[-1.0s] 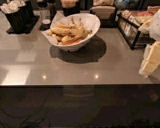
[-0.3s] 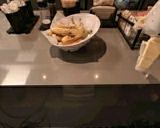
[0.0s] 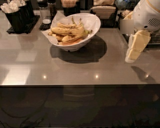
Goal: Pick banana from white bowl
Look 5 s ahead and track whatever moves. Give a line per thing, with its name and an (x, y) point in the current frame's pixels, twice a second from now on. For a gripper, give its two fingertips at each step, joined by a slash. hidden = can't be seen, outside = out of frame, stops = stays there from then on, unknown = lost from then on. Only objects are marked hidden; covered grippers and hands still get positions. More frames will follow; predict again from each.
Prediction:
robot gripper: (129, 61)/(123, 22) (120, 55)/(114, 20) (111, 50)/(105, 17) (102, 44)/(95, 14) (93, 39)/(86, 10) (89, 38)/(83, 11) (85, 38)/(79, 11) (82, 37)/(77, 12) (81, 36)/(76, 15) (80, 38)/(76, 18) (79, 40)/(76, 21)

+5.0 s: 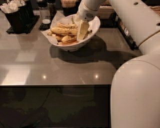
spotted yellow banana: (68, 31) (68, 31) (68, 31) (68, 31) (68, 31) (69, 31) (69, 31) (71, 27) (74, 23) (77, 16) (80, 9)
robot gripper: (79, 40)/(76, 21) (80, 41)/(76, 24) (80, 41)/(78, 27) (80, 41)/(78, 28) (80, 41)/(78, 29) (80, 40)/(79, 31) (80, 40)/(79, 32) (81, 34)/(80, 27) (83, 29)/(82, 22) (87, 24)/(86, 16) (92, 19)/(91, 11)

